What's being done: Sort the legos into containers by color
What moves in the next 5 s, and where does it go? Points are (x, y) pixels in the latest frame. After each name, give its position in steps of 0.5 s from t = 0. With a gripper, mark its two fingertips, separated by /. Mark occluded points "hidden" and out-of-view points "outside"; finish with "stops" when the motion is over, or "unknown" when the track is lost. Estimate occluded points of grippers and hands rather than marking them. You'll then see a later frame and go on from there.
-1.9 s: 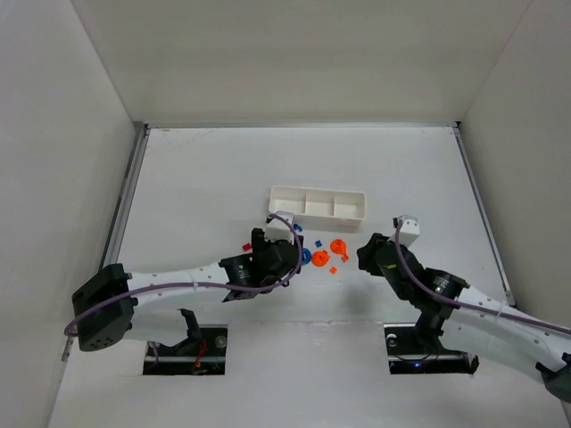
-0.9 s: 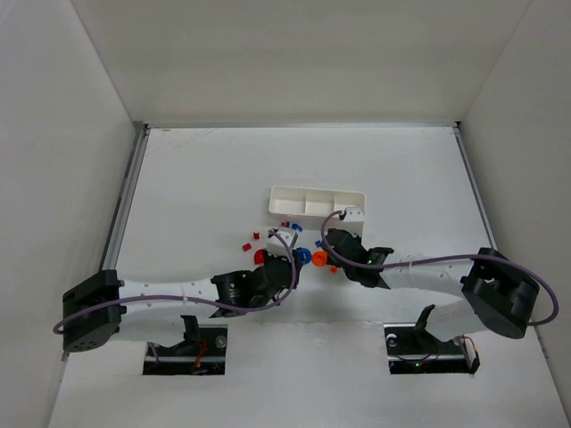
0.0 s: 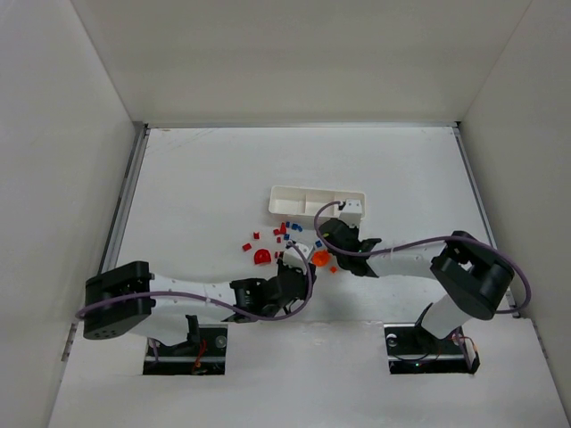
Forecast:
orange round lego piece: hidden hidden (353, 235) (353, 235) (351, 233) (326, 212) (318, 205) (320, 206) hidden (319, 208) (319, 208)
orange round lego piece: (320, 259) (320, 259) hidden hidden hidden (299, 235) (306, 223) (315, 208) hidden (320, 206) (320, 206)
robot's left gripper: (303, 269)/(315, 275) (306, 266)/(321, 274) (311, 254)/(327, 262) (314, 252)/(329, 259) (318, 253)/(327, 258) (311, 242)/(321, 246) (282, 225)/(292, 226) (295, 212)/(305, 212) (310, 199)/(320, 200) (308, 200)/(323, 201) (299, 226)/(311, 228)
robot's right gripper: (334, 237)/(341, 238) (337, 234)/(340, 235) (354, 225)/(357, 225) (355, 229)/(358, 229) (356, 228)/(358, 228) (339, 209)/(342, 210) (318, 195)/(322, 196) (336, 199)/(340, 200) (348, 246)/(357, 248) (342, 256)/(352, 257) (338, 257)/(346, 257)

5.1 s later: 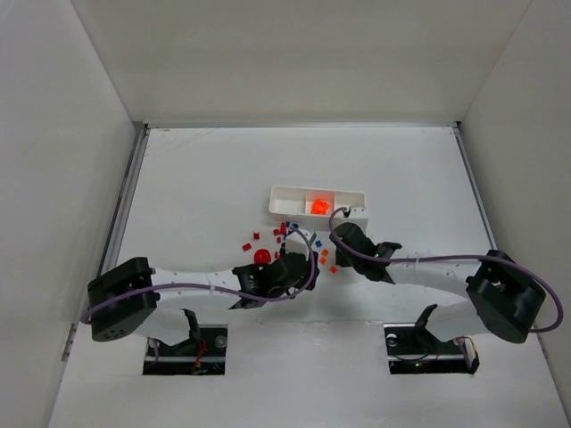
small orange lego brick: (333, 269) (333, 269) (333, 269) hidden hidden hidden hidden hidden hidden (309, 210) (309, 210)
robot's left gripper: (305, 265)/(318, 271) (308, 275)/(321, 281) (310, 282)/(323, 289) (321, 277)/(334, 285) (328, 268)/(339, 276) (332, 267)/(338, 272) (329, 251)/(334, 253) (316, 195)/(321, 196) (307, 202)/(318, 203) (297, 208)/(308, 209) (288, 220)/(300, 221)
robot's right gripper: (338, 252)/(342, 252) (328, 214)/(333, 215) (317, 201)/(326, 201) (328, 202)/(337, 203) (340, 213)/(349, 214) (357, 216)/(365, 219) (366, 224)/(374, 227) (359, 235)/(366, 237) (330, 252)/(339, 252) (319, 250)/(330, 249) (320, 250)/(327, 249)

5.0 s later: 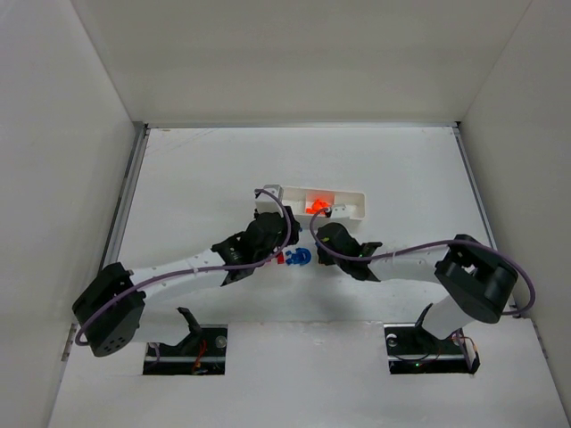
robot's left gripper: (286, 223)/(298, 223) (284, 234)/(297, 235) (301, 258)/(315, 264) (311, 266)/(325, 274) (317, 261)/(330, 269) (321, 257)/(330, 262) (323, 260)/(328, 262) (324, 230)/(329, 232) (309, 198)/(318, 199) (290, 202)/(304, 203) (229, 216)/(242, 209)
robot's right gripper: (319, 250)/(324, 250) (320, 238)/(325, 238) (325, 206)/(330, 206) (321, 203)/(332, 204) (335, 215)/(344, 216) (352, 217)/(359, 219) (359, 220)/(370, 223) (359, 224)/(371, 227) (353, 234)/(362, 237) (308, 257)/(315, 256) (263, 258)/(276, 253)

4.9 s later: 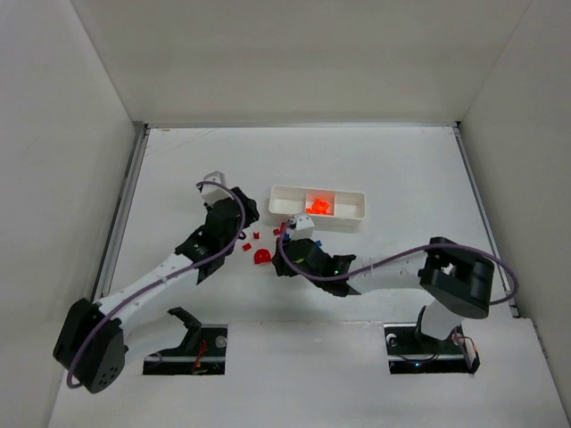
red arch lego piece: (262, 257) (262, 257) (262, 257) (265, 252) (321, 212) (347, 202) (351, 206) (351, 210) stops
blue arch lego piece: hidden hidden hidden hidden (303, 256) (303, 256) hidden hidden hidden hidden (295, 207)
robot's left gripper: (240, 207)/(254, 202) (224, 228)/(237, 222) (221, 235)/(234, 228) (226, 237)/(239, 231) (256, 249)/(269, 247) (289, 253)/(304, 256) (291, 253)/(305, 257) (295, 254)/(307, 256) (299, 253)/(305, 254) (305, 239)/(311, 240) (288, 202)/(293, 202)
robot's right gripper: (273, 259)/(286, 255) (256, 252)/(269, 248) (260, 254)/(268, 251) (263, 249)/(271, 246) (323, 203)/(332, 203) (350, 198)/(360, 200) (349, 195)/(361, 198) (346, 211)/(359, 214) (345, 229)/(357, 232) (343, 233)/(355, 235) (339, 239)/(348, 241)

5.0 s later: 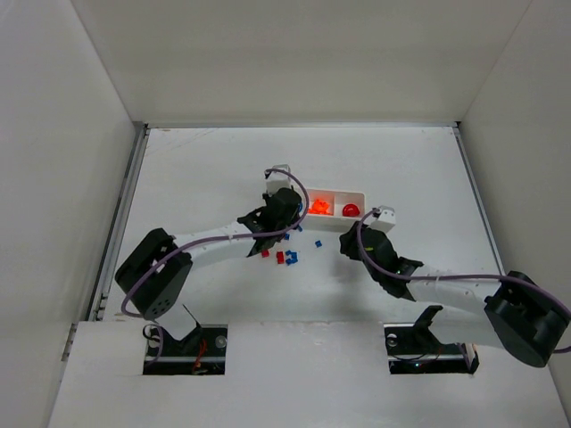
robot's left gripper: (288, 205)/(294, 205) (281, 202)/(293, 200) (237, 197)/(249, 191) (225, 215)/(236, 208) (231, 222)/(245, 217) (273, 249)/(287, 251) (305, 248)/(322, 254) (309, 243)/(324, 248) (314, 239)/(322, 241) (314, 241)/(320, 243) (290, 200)/(295, 199)
robot's right gripper: (341, 236)/(351, 238) (307, 247)/(314, 247) (263, 252)/(274, 248) (256, 254)/(267, 250) (265, 249)/(271, 247) (331, 202)/(337, 203) (348, 201)/(356, 202) (349, 196)/(361, 199) (351, 210)/(363, 213) (356, 212)/(367, 216) (340, 228)/(349, 229)

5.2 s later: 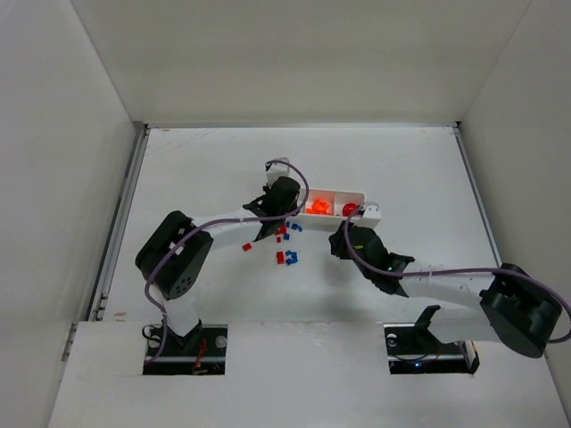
robot's left gripper: (287, 200)/(293, 200) (267, 202)/(281, 198) (220, 206)/(230, 198) (217, 214)/(227, 206) (215, 227)/(227, 220) (268, 247)/(280, 246) (286, 255)/(298, 258) (289, 256)/(299, 259) (288, 258)/(297, 261) (291, 258)/(295, 260) (280, 227)/(284, 228)
robot's right gripper: (330, 236)/(339, 237) (291, 244)/(300, 243) (250, 242)/(267, 238) (245, 235)/(259, 232) (258, 229)/(262, 229) (332, 196)/(336, 197) (347, 201)/(356, 203) (346, 199)/(358, 202) (347, 201)/(359, 204) (346, 202)/(358, 205) (341, 214)/(349, 215)

